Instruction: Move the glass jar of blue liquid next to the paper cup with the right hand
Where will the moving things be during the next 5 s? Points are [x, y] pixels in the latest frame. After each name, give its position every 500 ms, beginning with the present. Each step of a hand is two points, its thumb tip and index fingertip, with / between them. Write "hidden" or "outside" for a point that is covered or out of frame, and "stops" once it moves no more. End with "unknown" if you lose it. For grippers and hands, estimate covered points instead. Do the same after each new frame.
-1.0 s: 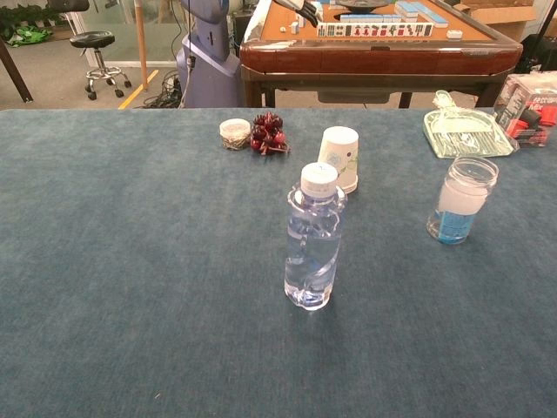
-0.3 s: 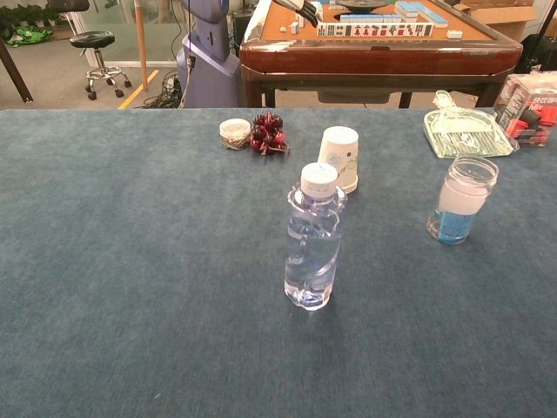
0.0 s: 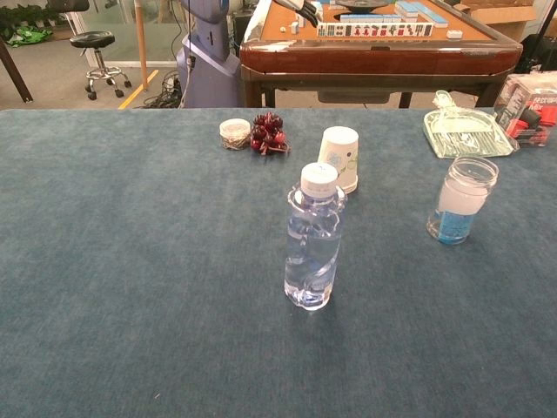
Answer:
glass jar with blue label: [461, 201] [461, 201] [461, 201] [458, 201] [442, 198] [421, 194] [406, 189] [384, 186] [355, 186] [345, 192] [345, 192]
right robot hand: outside outside [555, 192]/[506, 185] [539, 205]/[484, 204] [512, 213]/[461, 212] [489, 208]/[440, 208] [470, 201]/[424, 201] [444, 199]/[402, 201] [415, 205]/[374, 206] [390, 219]/[346, 223] [403, 217]/[359, 219]

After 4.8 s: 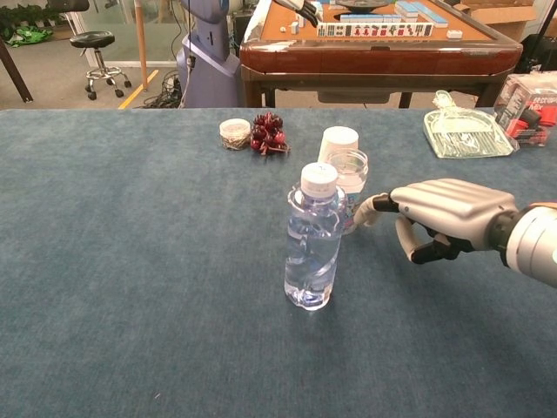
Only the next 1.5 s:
right robot hand: [401, 219]/[356, 222] [406, 214]/[363, 216] [393, 220]/[350, 223] [464, 234]/[415, 191]

